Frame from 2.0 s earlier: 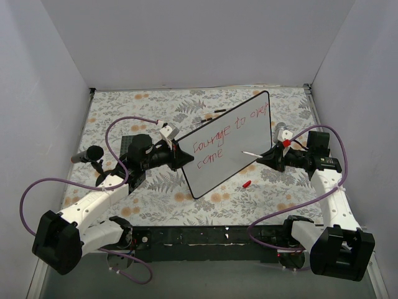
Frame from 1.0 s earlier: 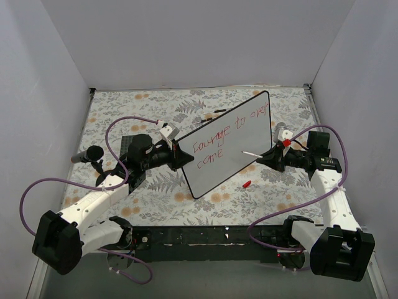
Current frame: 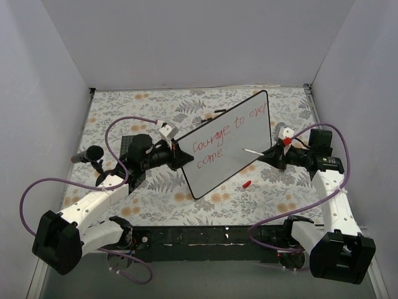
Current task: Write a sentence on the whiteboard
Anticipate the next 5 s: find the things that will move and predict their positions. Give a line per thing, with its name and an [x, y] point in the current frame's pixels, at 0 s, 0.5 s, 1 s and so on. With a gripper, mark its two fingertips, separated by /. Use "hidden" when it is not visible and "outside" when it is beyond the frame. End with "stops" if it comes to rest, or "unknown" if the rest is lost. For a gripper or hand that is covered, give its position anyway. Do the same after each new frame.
white marker with red tip: [256, 153] [251, 150] [242, 151] [243, 150] [242, 149] [241, 149] [240, 150] [240, 152] [242, 151] [244, 152] [244, 155]
robot's right gripper: [258, 156]/[259, 155] [257, 153]/[257, 152] [244, 154]/[245, 153] [244, 153]/[245, 152] [244, 152]/[245, 151] [243, 151]/[244, 150] [241, 152]/[241, 151] [242, 155]/[242, 154] [245, 153]/[245, 152] stops

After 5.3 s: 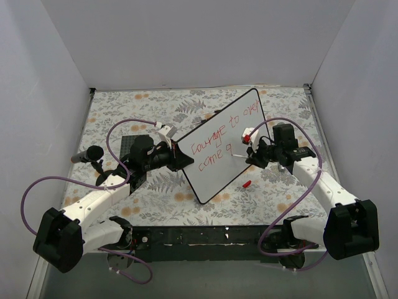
white marker with red tip: [244, 157] [241, 155] [245, 147] [246, 145] [247, 143] [248, 142] [247, 145] [247, 142] [251, 140] stops
robot's right gripper: [246, 160]/[246, 158] [241, 164]/[242, 162] [248, 149]/[248, 148] [247, 149]/[248, 148] [247, 146]/[248, 145] [250, 145]/[251, 144] [247, 149]/[248, 148] [247, 145]/[248, 144] [255, 141]/[256, 140] [252, 144]/[253, 143] [252, 144]/[252, 143]

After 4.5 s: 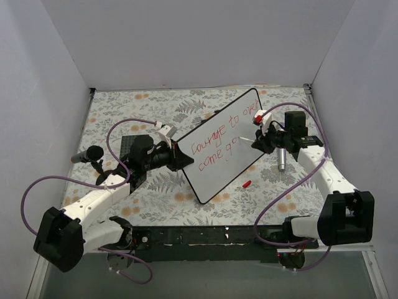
white marker with red tip: [251, 140] [251, 140] [252, 139] [254, 140] [252, 141] [252, 138] [256, 133] [257, 128] [257, 133] [257, 137] [257, 138]
robot's right gripper: [252, 144]/[253, 143] [252, 144]/[252, 143] [254, 143]/[255, 141] [255, 143]/[256, 142] [253, 146]/[254, 145] [252, 141]/[253, 140] [258, 137]/[259, 136] [258, 131]/[259, 130] [258, 136]/[259, 135] [258, 141]/[258, 140] [258, 141]/[258, 140]

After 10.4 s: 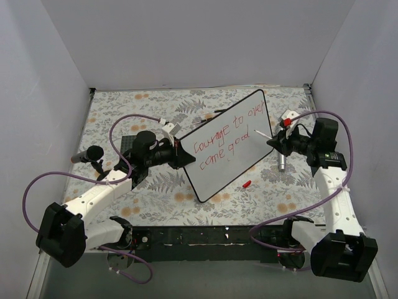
black-framed whiteboard: [228, 145] [228, 141] [227, 134] [221, 123] [219, 113] [218, 107] [216, 100] [213, 99] [209, 104] [206, 108] [203, 110]
white marker with red tip: [267, 136] [261, 148] [259, 154] stops
robot's left gripper: [195, 158]/[195, 159] [195, 150]/[196, 150] [196, 137]/[197, 138] [191, 122]/[192, 122] [193, 104]/[193, 104] [187, 97]/[188, 98] [188, 88]/[189, 88] [184, 94]/[185, 94] [175, 98]/[176, 98] [175, 106]/[175, 107] [172, 113]/[172, 114]
robot's right gripper: [267, 140]/[268, 139] [263, 151]/[264, 150] [261, 157]/[262, 155] stops

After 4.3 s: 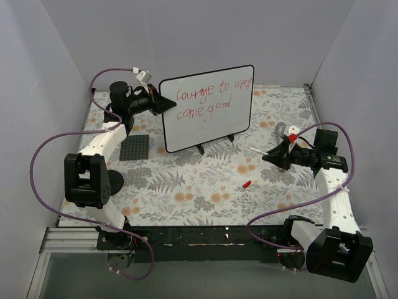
black-framed whiteboard: [207, 108] [204, 110] [201, 112] [200, 113] stops
robot's left gripper: [175, 103]/[176, 103] [173, 111]/[173, 111] [168, 114]/[170, 116] [166, 117]/[169, 118] [164, 120]/[168, 122] [160, 121]/[167, 125] [157, 118]/[167, 123] [152, 116]/[167, 122] [146, 122]/[163, 126] [142, 127]/[159, 129] [151, 144]/[165, 142]

